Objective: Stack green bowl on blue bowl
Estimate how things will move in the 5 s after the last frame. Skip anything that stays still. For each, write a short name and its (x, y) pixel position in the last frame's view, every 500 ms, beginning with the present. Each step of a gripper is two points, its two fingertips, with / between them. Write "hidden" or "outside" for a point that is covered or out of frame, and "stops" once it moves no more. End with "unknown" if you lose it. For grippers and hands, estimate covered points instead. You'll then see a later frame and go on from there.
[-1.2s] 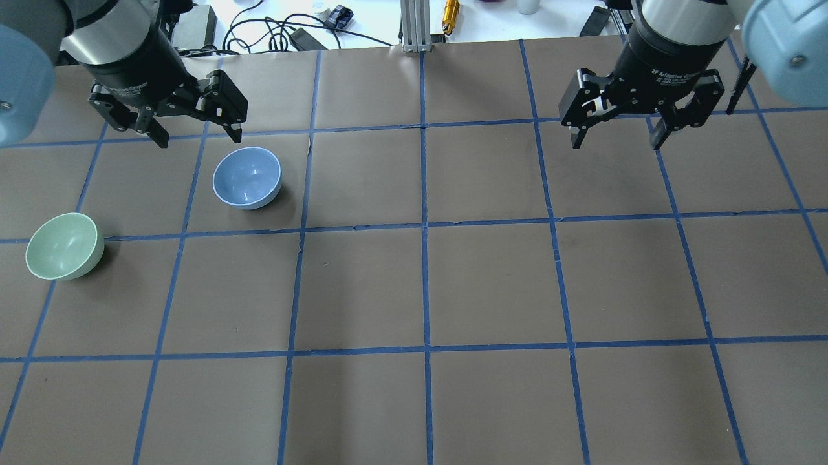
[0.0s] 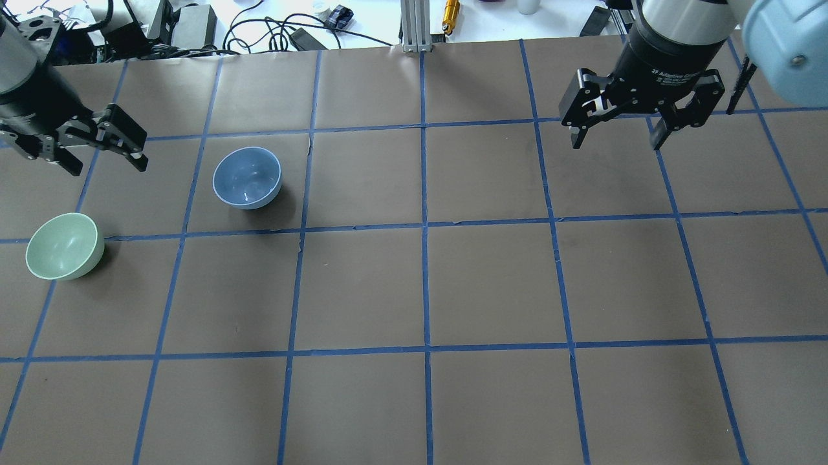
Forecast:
green bowl: (65, 247) (65, 247) (65, 247) (65, 247) (65, 247) (70, 245) (69, 219) (119, 173) (206, 146) (232, 151) (238, 159)
robot's left gripper: (84, 170)/(145, 167) (12, 201)/(64, 200) outside/(34, 227) (2, 239)/(44, 240) (29, 243)/(57, 245) (46, 242)/(49, 243) (41, 216)/(43, 216) (106, 162)/(108, 162) (180, 152)/(182, 152) (207, 159)/(209, 159) (211, 167)/(213, 166)

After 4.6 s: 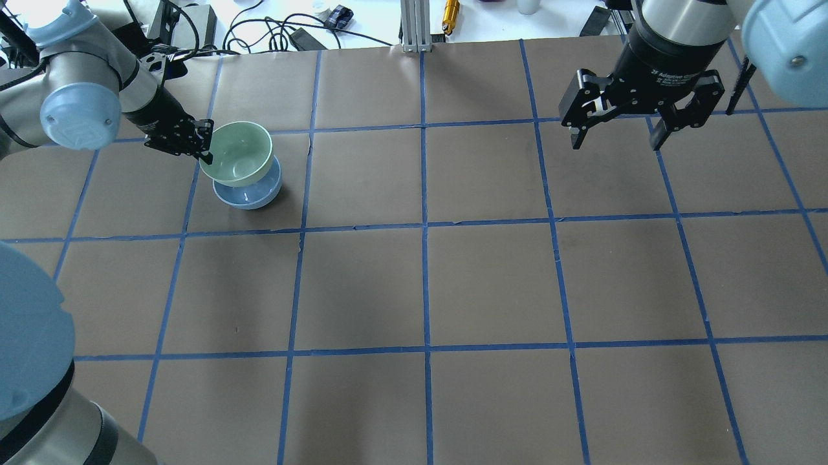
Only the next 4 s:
green bowl: (237, 154) (239, 161) (241, 167) (243, 174) stops
robot's left gripper: (209, 161)/(210, 161) (212, 168)/(214, 168) (211, 172)/(214, 171) (196, 166)/(222, 162) (194, 147)/(240, 142) (196, 142)/(256, 136) (193, 148)/(259, 141) (187, 149)/(254, 142) (187, 153)/(255, 146)

